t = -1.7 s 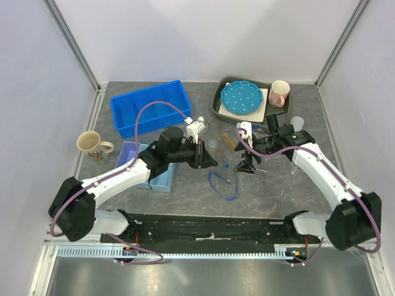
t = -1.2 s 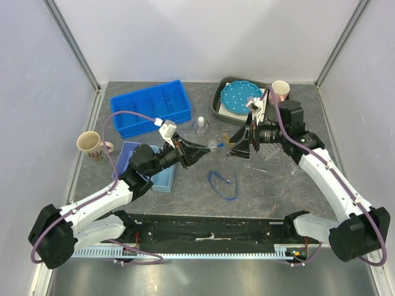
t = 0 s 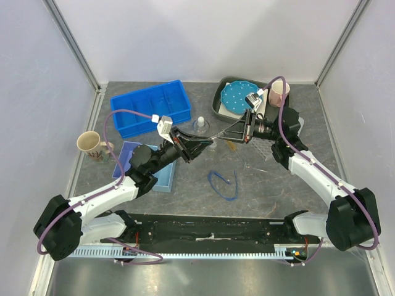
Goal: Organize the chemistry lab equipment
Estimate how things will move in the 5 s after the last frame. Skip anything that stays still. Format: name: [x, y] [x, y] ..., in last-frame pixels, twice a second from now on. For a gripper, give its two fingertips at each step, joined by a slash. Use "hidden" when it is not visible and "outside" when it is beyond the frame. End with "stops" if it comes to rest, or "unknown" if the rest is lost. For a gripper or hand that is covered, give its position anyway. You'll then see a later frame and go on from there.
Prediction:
blue-capped test tube: [214, 138] [236, 132] [253, 129] [259, 130] stops
robot's left gripper: [211, 138]/[212, 139] [198, 141]/[208, 148] [182, 150]/[196, 158] [169, 154]/[184, 165] stops
robot's right gripper: [217, 135]/[217, 135] [235, 128]/[236, 128] [263, 129]/[265, 128] [267, 133]/[269, 132] [263, 130]/[265, 129] [261, 130]/[263, 130] [258, 130]/[264, 128] [260, 127]/[274, 121] [265, 140]/[282, 127] [270, 145]/[287, 134] [283, 141]/[302, 136]

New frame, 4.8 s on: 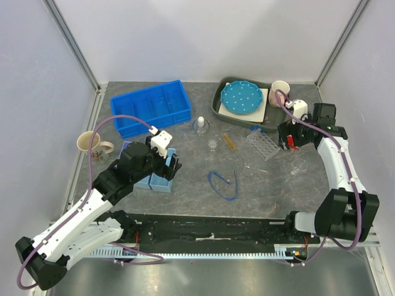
wash bottle with red cap: [294, 131] [294, 131] [299, 132] [304, 125] [258, 130] [246, 138] [244, 139] [207, 139] [169, 146] [160, 168] [160, 168]
robot's left gripper: [166, 153]/[181, 164] [166, 153]/[181, 164] [163, 152]/[179, 162] [163, 152]/[179, 163] [190, 142]/[203, 150] [225, 135]/[237, 138] [240, 131]/[245, 131] [218, 133]/[221, 133] [164, 134]/[169, 135] [158, 159]/[164, 159] [158, 159]/[167, 159]
robot's right gripper: [279, 144]/[297, 136] [290, 132]/[309, 134] [290, 133]/[307, 140] [296, 128]/[307, 133] [253, 137]/[260, 133] [241, 149]/[245, 142] [241, 150]/[244, 143] [243, 156]/[248, 141] [250, 157]/[258, 142] stops

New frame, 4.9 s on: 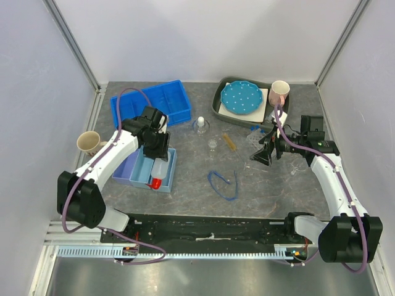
robot's left gripper: [158, 159]/[167, 160] [156, 155]/[170, 156] [167, 142]/[180, 145] [201, 143]/[211, 150] [207, 136]/[222, 144] [206, 143]/[220, 150] [207, 146]/[218, 152] [205, 150]/[213, 154] [159, 140]/[169, 141] [140, 154]/[150, 154] [142, 163]/[152, 162]

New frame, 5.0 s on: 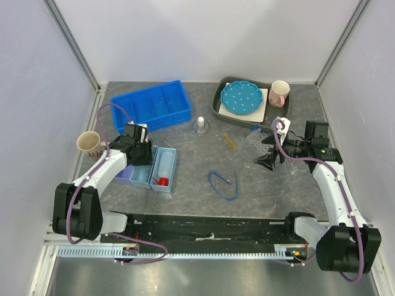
blue safety glasses: [223, 185] [223, 185] [223, 185] [223, 185] [223, 185] [223, 185] [224, 185] [227, 181] [232, 167] [233, 161] [232, 159]
robot's left gripper: [142, 163]/[152, 162] [141, 163]/[153, 162] [139, 153]/[152, 152] [146, 145]/[163, 149] [150, 145]/[165, 150] [150, 145]/[165, 151] [151, 145]/[165, 151] [168, 149]/[178, 154] [206, 169]/[214, 172] [223, 163]/[232, 162] [233, 156]/[235, 155]
robot's right gripper: [254, 160]/[262, 142] [254, 160]/[262, 142] [254, 161]/[261, 143] [252, 171]/[257, 153] [235, 194]/[233, 176] [233, 178]/[235, 172] [232, 178]/[233, 175] [229, 173]/[229, 173] [232, 161]/[232, 161] [232, 155]/[232, 155] [234, 154]/[234, 154]

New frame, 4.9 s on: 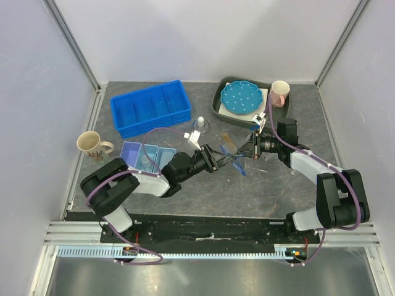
blue safety glasses: [233, 160] [227, 159] [221, 158] [193, 146] [149, 150] [128, 160] [126, 167] stops
robot's left gripper: [231, 158]/[234, 157] [235, 157]/[235, 157] [226, 156]/[226, 156] [201, 150]/[201, 150] [148, 146]/[148, 146] [135, 149]/[135, 149] [137, 158]/[137, 158] [131, 152]/[138, 153] [134, 145]/[154, 147] [147, 149]/[165, 155] [149, 150]/[166, 157]
robot's right gripper: [233, 154]/[233, 154] [234, 152]/[234, 152] [236, 158]/[240, 150] [242, 162]/[247, 149] [247, 161]/[253, 147] [247, 162]/[253, 148] [247, 163]/[253, 149] [248, 163]/[254, 149] [256, 159]/[267, 143] [267, 149]/[280, 134] [270, 172]/[277, 155]

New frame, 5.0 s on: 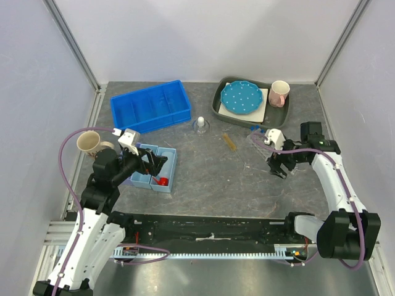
long-stemmed glass funnel: [254, 168] [254, 168] [254, 168] [254, 168] [254, 168] [255, 169] [254, 168] [245, 159] [237, 148] [238, 145] [237, 144]
robot's left gripper: [149, 150]/[166, 157] [149, 150]/[166, 156] [148, 150]/[165, 156] [147, 150]/[165, 156] [147, 150]/[165, 156] [148, 150]/[165, 156] [151, 150]/[168, 157] [181, 157]/[191, 163] [220, 156]/[229, 157] [240, 153]/[247, 152] [243, 152]/[247, 152]
robot's right gripper: [270, 172]/[277, 155] [259, 175]/[262, 160] [258, 173]/[260, 161] [256, 172]/[258, 162] [256, 172]/[257, 166] [256, 171]/[256, 169] [254, 170]/[254, 170] [242, 163]/[242, 163] [232, 145]/[232, 145] [234, 139]/[234, 139] [233, 139]/[233, 139]

